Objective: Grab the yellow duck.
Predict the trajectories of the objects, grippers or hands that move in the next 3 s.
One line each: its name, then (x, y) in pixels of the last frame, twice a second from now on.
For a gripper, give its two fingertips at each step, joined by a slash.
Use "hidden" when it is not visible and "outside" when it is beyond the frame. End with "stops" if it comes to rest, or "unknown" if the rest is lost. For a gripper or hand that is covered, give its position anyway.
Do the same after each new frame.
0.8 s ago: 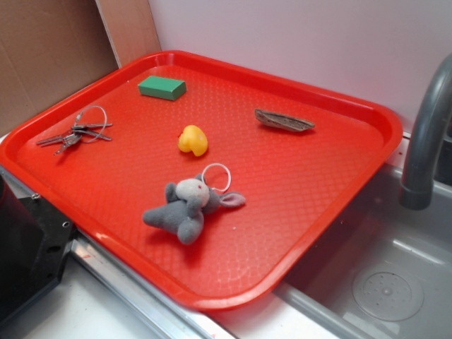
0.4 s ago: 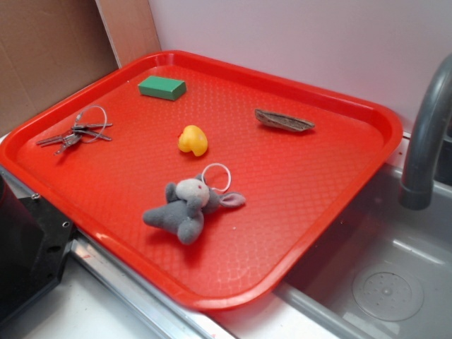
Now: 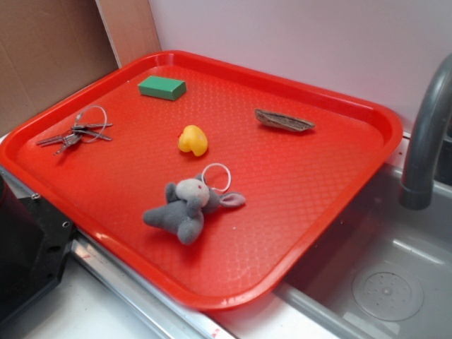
robot's right gripper: outside (175, 10)/(214, 23) (183, 79)/(215, 102) (157, 106)/(188, 132) (182, 117)/(214, 141) (189, 133)/(218, 159) (177, 137)/(200, 155)

